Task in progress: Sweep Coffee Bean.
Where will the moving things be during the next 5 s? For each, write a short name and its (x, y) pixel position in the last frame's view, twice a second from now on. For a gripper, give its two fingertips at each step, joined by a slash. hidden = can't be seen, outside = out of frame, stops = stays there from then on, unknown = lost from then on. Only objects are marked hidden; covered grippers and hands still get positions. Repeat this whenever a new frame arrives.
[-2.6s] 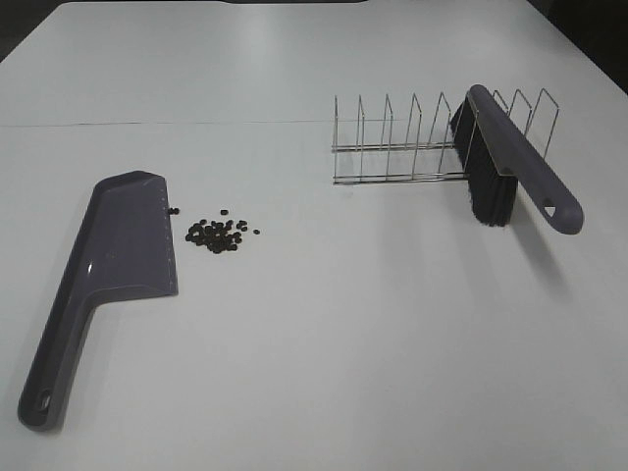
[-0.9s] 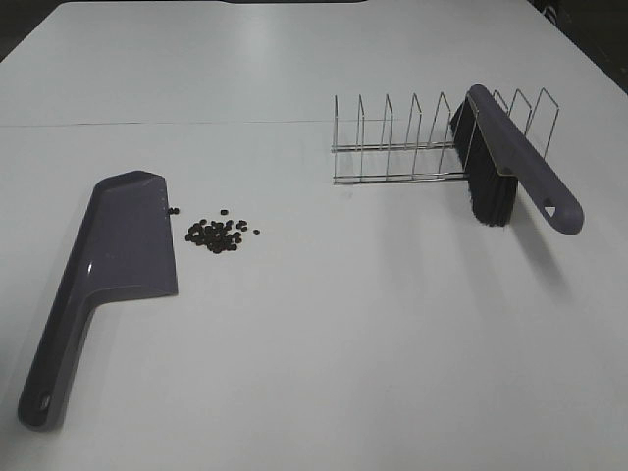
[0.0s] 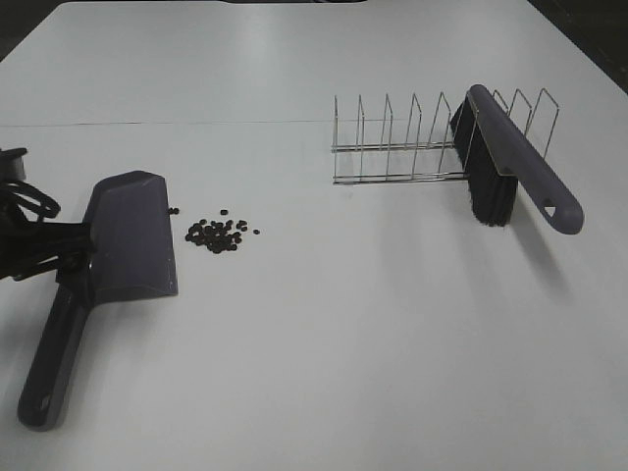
dark gray dustpan: (104, 279) (102, 278) (95, 277) (96, 279) (97, 281) (97, 281) (97, 281) (97, 281) (96, 282) (92, 285) (89, 287)
gray hand brush with black bristles: (510, 161) (510, 161) (510, 161) (510, 161) (510, 161) (510, 161) (510, 161) (512, 161) (526, 148) (557, 95) (607, 24)
left gripper: (0, 328)/(88, 307) (10, 355)/(103, 336) (28, 350)/(83, 343) (32, 348)/(77, 346) (31, 347)/(75, 348) (31, 347)/(75, 348) (30, 347)/(75, 348) (30, 347)/(75, 348) (28, 348)/(73, 350) (21, 352)/(65, 354) (14, 353)/(57, 356)
right gripper: outside outside outside outside outside (525, 74)/(607, 69) (508, 100)/(581, 96) (485, 142)/(538, 137) (500, 138)/(533, 129) (533, 84)/(569, 73) (589, 5)/(626, 3)

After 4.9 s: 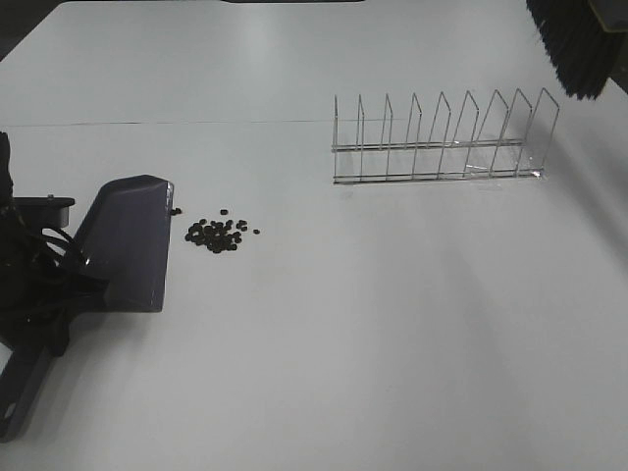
dark gray dustpan: (89, 287) (87, 287) (80, 279) (83, 275) (86, 272) (92, 279) (94, 284) (97, 288) stops
gray hand brush with black bristles: (608, 20) (594, 58) (491, 159) (420, 177) (346, 196) (284, 238) (203, 251) (156, 226) (202, 128) (295, 50) (508, 152)
dark coffee beans: (217, 234) (217, 234) (217, 234) (217, 234) (217, 234) (215, 234) hidden hidden (116, 251) stops
left gripper: (15, 353)/(58, 356) (10, 352)/(53, 356) (0, 330)/(37, 335) (0, 327)/(38, 333) (2, 324)/(42, 331) (13, 329)/(52, 338) (16, 336)/(54, 347) (20, 342)/(59, 352) (21, 343)/(62, 353) stops
right gripper: (592, 0)/(626, 0) (563, 45)/(607, 25) (452, 149)/(491, 132) (383, 172)/(416, 156) (311, 194)/(339, 179) (250, 233)/(278, 213) (174, 236)/(209, 219) (127, 207)/(167, 194) (180, 110)/(220, 97) (261, 20)/(301, 6) (469, 137)/(516, 115)

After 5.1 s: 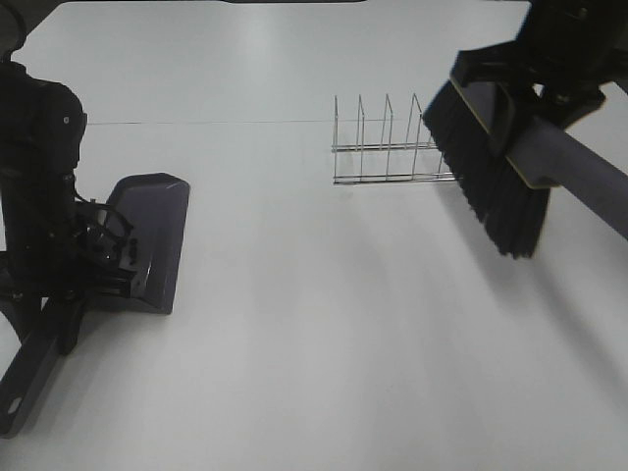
dark gray dustpan: (99, 287) (101, 285) (106, 284) (108, 284) (108, 284) (108, 284) (108, 284) (108, 284) (108, 284) (109, 283) (130, 268)
gray hand brush with black bristles: (538, 168) (614, 204) (604, 197) (584, 188) (567, 192) (558, 189) (548, 176) (539, 158) (538, 156) (544, 168) (544, 168)
dark coffee beans: (115, 251) (118, 251) (122, 251) (124, 251) (124, 251) (124, 251) (124, 251) (124, 251) (124, 251) (125, 251) (138, 248)
left gripper: (25, 344)/(66, 354) (32, 344)/(73, 353) (39, 344)/(81, 352) (42, 344)/(83, 351) (42, 344)/(83, 351) (42, 344)/(83, 351) (42, 344)/(83, 351) (42, 344)/(83, 351) (42, 344)/(83, 351) (44, 343)/(85, 350) (71, 328)/(115, 331)
right gripper: (498, 155)/(546, 132) (586, 194)/(626, 172) (573, 189)/(613, 167) (555, 181)/(594, 160) (542, 190)/(579, 170) (532, 184)/(568, 163) (524, 172)/(559, 153) (513, 150)/(547, 133) (509, 143)/(546, 128) (494, 127)/(558, 123) (517, 83)/(586, 80)

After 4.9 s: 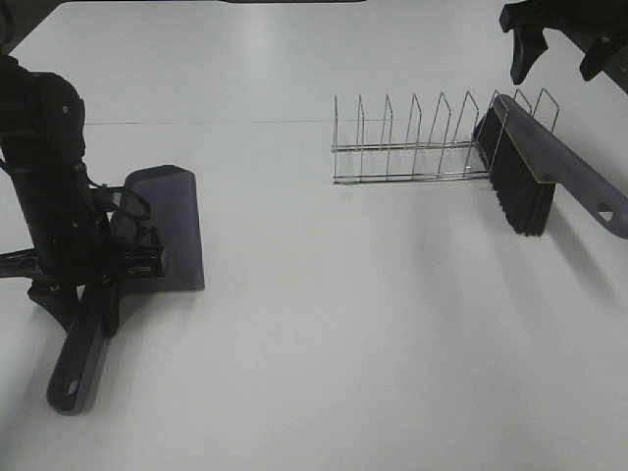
dark gray dustpan: (129, 269) (136, 261) stops
left gripper: (70, 332)/(110, 336) (78, 304)/(146, 303) (51, 273)/(97, 270) (22, 243)/(42, 237) (0, 220)/(2, 213) outside outside outside outside outside outside

